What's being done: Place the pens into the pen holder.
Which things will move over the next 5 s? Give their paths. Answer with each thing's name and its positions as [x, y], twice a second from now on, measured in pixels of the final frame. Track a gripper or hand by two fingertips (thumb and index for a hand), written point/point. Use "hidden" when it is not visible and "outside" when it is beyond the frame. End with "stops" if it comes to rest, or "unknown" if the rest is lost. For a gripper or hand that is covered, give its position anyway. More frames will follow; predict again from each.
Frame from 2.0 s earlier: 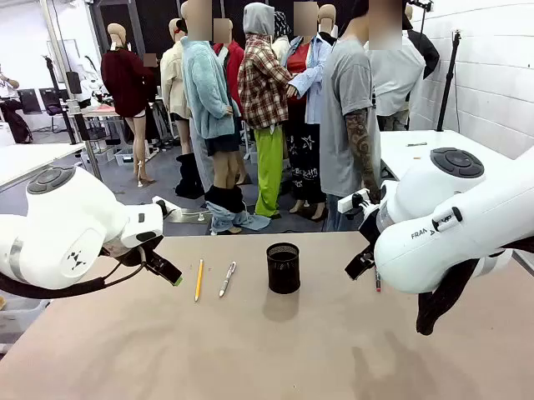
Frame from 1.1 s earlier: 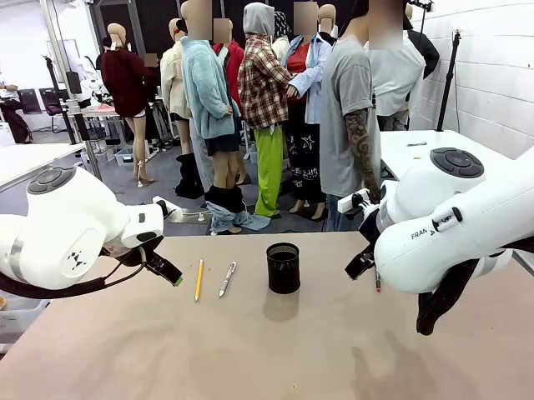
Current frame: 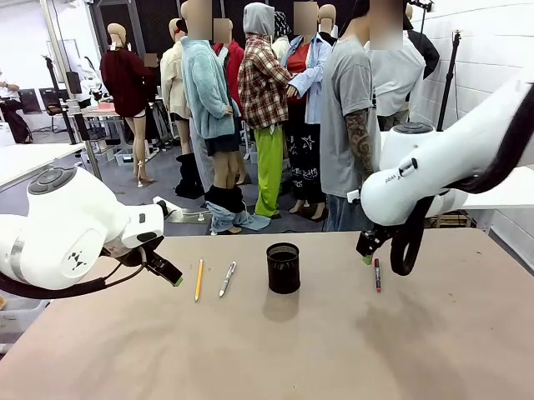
black marker with red cap: [377, 275] [377, 275] [377, 275] [377, 275] [374, 277] [348, 249] [321, 221] [295, 206] [284, 218] [275, 229] [276, 237]
hand on the left: [382, 205]/[380, 217] [389, 186]/[393, 196] [426, 150]/[436, 157] [439, 152]/[447, 158] [436, 154]/[445, 159] [437, 159]/[446, 159] [439, 163]/[448, 158] [414, 150]/[422, 156] [406, 144]/[414, 150] [402, 139]/[410, 145] [412, 145]/[419, 147]
robot's right gripper: [393, 250]/[367, 262] [387, 258]/[360, 268] [393, 268]/[365, 276] [383, 273]/[366, 277] [373, 276]/[370, 277] [356, 257]/[353, 258] [318, 219]/[315, 219] [293, 206]/[292, 206] [276, 219]/[274, 219] [272, 226]/[271, 227] [273, 235]/[272, 236]

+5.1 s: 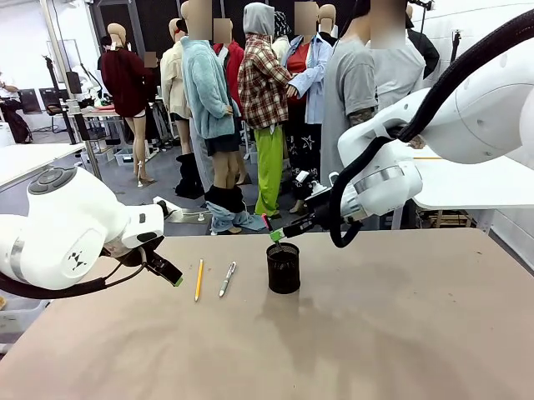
black marker with red cap: [276, 239] [280, 262] stops
hand on the left: [414, 146]/[421, 148] [419, 156]/[428, 158] [416, 147]/[424, 151] [411, 128]/[419, 133] [409, 117]/[416, 123] [410, 116]/[417, 122] [414, 118]/[421, 124] [416, 120]/[423, 125] [416, 120]/[424, 126] [415, 119]/[422, 124] [410, 115]/[417, 122]
robot's left gripper: [179, 282]/[155, 266] [179, 282]/[155, 266] [179, 282]/[155, 266] [179, 282]/[155, 266] [179, 282]/[155, 266] [182, 283]/[157, 268] [205, 273]/[178, 265] [210, 275]/[181, 269] [209, 279]/[180, 274] [209, 281]/[188, 277] [199, 279]/[190, 277]
robot's right gripper: [273, 237]/[272, 238] [274, 236]/[269, 240] [306, 217]/[298, 223] [357, 212]/[344, 219] [405, 228]/[382, 238] [427, 225]/[400, 236] stops

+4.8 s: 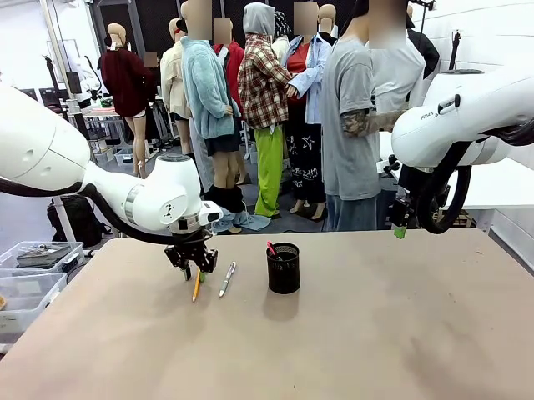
yellow pencil: [198, 280] [194, 279] [196, 261] [219, 235] [248, 217] [263, 214] [275, 219] [286, 224] [291, 237] [289, 253] [289, 253]
yellow pencil: hidden hidden [375, 122] [350, 124] [311, 126] [288, 124] [276, 126] [264, 129] [251, 130] [238, 131] [239, 135]
hand on the left: [412, 115]/[420, 121] [406, 116]/[413, 123] [388, 116]/[393, 122] [351, 118]/[355, 124] [312, 121]/[315, 126] [291, 116]/[294, 123] [278, 117]/[283, 124] [266, 118]/[271, 124] [251, 119]/[258, 126] [238, 120]/[243, 127] [240, 124]/[245, 131]
hand on the right: outside outside [375, 117]/[369, 124] [351, 119]/[344, 126] [317, 130]/[311, 139] [316, 169]/[316, 182] [321, 191]/[323, 204] [326, 214]/[330, 225] [326, 227]/[331, 238] [320, 227]/[325, 238] [290, 189]/[286, 205]
robot's left gripper: [204, 280]/[191, 277] [194, 278]/[191, 277] [199, 263]/[197, 263] [233, 220]/[232, 220] [246, 218]/[245, 218] [268, 213]/[268, 212] [292, 218]/[291, 217] [299, 221]/[298, 220] [294, 226]/[291, 224] [290, 227]/[281, 221] [240, 219]/[223, 207]

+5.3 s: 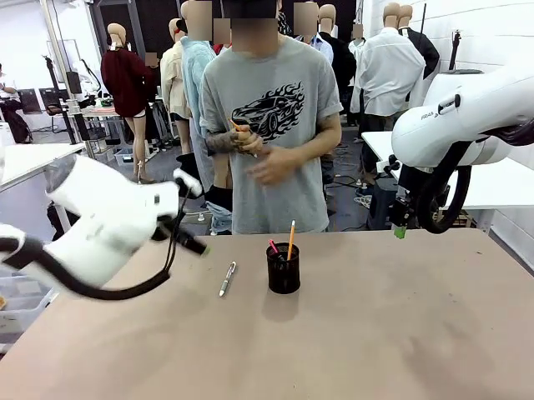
silver pen with grey grip: [227, 279] [227, 279] [227, 279] [227, 279] [227, 279] [227, 279] [226, 279] [228, 278] [222, 261] [191, 251] [153, 242]
yellow pencil: [244, 138] [267, 141] [285, 140] [288, 139] [279, 137] [274, 134] [267, 136] [268, 140] [280, 164] [281, 200] [280, 241]
hand on the left: [245, 127]/[251, 134] [269, 131]/[273, 138] [285, 130]/[288, 137] [286, 128]/[292, 137] [276, 127]/[287, 137] [271, 124]/[282, 134] [270, 123]/[275, 130] [278, 127]/[275, 135] [286, 149]/[289, 158] [288, 188]/[287, 202] [288, 231]/[280, 252]
hand on the right: [259, 151]/[248, 172] [270, 142]/[261, 154] [280, 137]/[273, 145] [288, 148]/[283, 162] [312, 190]/[312, 208] [343, 229]/[347, 238] [341, 229]/[345, 240] [340, 228]/[344, 240] [341, 227]/[345, 239] stops
robot's left gripper: [205, 256]/[186, 241] [169, 274]/[147, 261] [219, 243]/[193, 233] [231, 258]/[205, 249] [238, 274]/[212, 265] [237, 281]/[214, 273] [231, 284]/[219, 280] [228, 283]/[224, 282] [221, 265]/[219, 264] [231, 248]/[229, 247] [155, 250]/[155, 248]

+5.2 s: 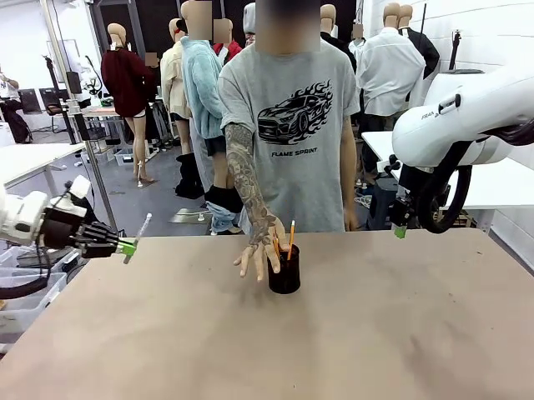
silver pen with grey grip: [138, 239] [167, 218] [212, 208] [245, 209] [264, 213] [275, 221] [284, 231] [284, 236] [287, 252] [289, 263] [289, 263]
yellow pencil: [279, 257] [284, 264] stops
hand on the left: [288, 248]/[277, 272] [254, 217]/[245, 237] [231, 211]/[225, 227] [226, 217]/[221, 232] [227, 221]/[223, 234] [233, 223]/[229, 236] [241, 225]/[237, 238] [245, 225]/[240, 238] stops
hand on the right: [345, 227]/[350, 238] [338, 227]/[342, 238] [326, 227]/[331, 239] [321, 227]/[325, 239] [322, 227]/[325, 239] [328, 228]/[332, 240] [335, 229]/[340, 240] stops
robot's left gripper: [135, 251]/[135, 248] [156, 230]/[156, 227] [222, 211]/[222, 208] [234, 213]/[234, 211] [263, 220]/[263, 217] [285, 229]/[285, 227] [285, 238]/[285, 235] [284, 244]/[284, 242] [285, 246]/[285, 239] [275, 237]/[274, 225] [238, 202]/[235, 190]

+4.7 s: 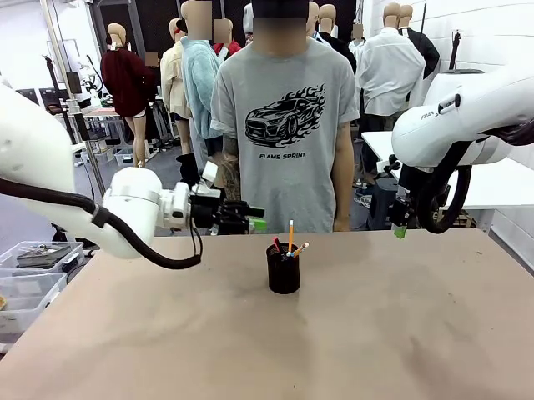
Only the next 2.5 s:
robot's left gripper: [264, 222]/[263, 210] [219, 200]/[213, 189] [185, 222]/[175, 215] [165, 247]/[152, 241] [165, 261]/[148, 253] [165, 263]/[147, 255]

